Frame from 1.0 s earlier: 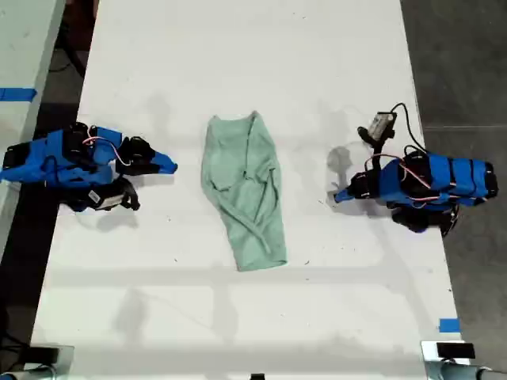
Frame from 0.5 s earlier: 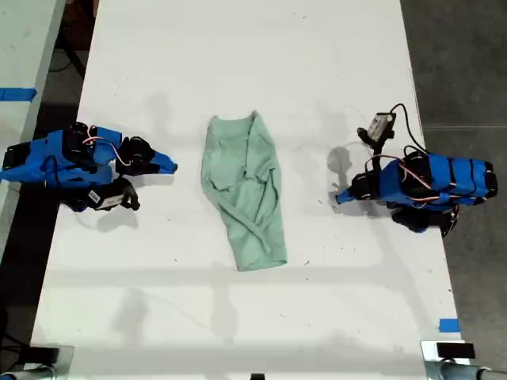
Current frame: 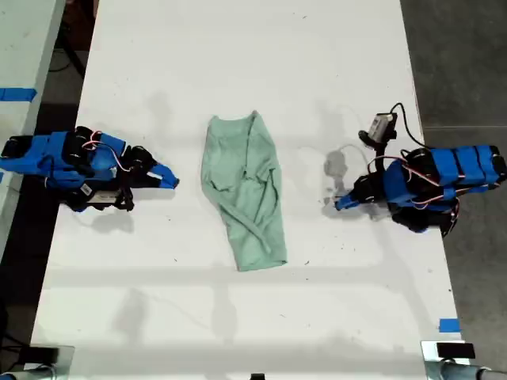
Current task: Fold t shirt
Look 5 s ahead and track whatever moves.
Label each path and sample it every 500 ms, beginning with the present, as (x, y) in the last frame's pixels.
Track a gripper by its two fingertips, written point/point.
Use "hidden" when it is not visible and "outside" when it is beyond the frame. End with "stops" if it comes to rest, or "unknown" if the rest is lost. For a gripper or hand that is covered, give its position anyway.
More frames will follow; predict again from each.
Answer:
green t-shirt: (245, 189) (245, 189) (245, 189) (245, 190) (245, 190) (241, 191) (238, 181) (238, 169) stops
robot's left gripper: (175, 186)/(175, 186) (218, 226)/(228, 227) (237, 256)/(247, 259) (242, 262)/(242, 262) (242, 262)/(242, 262) (236, 265)/(237, 265) (227, 206)/(228, 206) (215, 141)/(228, 140) (187, 119)/(196, 117) (171, 166)/(171, 166) (173, 185)/(173, 185)
robot's right gripper: (345, 207)/(341, 206) (307, 221)/(283, 224) (297, 228)/(272, 233) (291, 246)/(269, 253) (287, 251)/(277, 254) (273, 253)/(271, 254) (258, 187)/(256, 188) (283, 122)/(256, 123) (304, 125)/(275, 128) (343, 190)/(341, 189) (344, 208)/(340, 208)

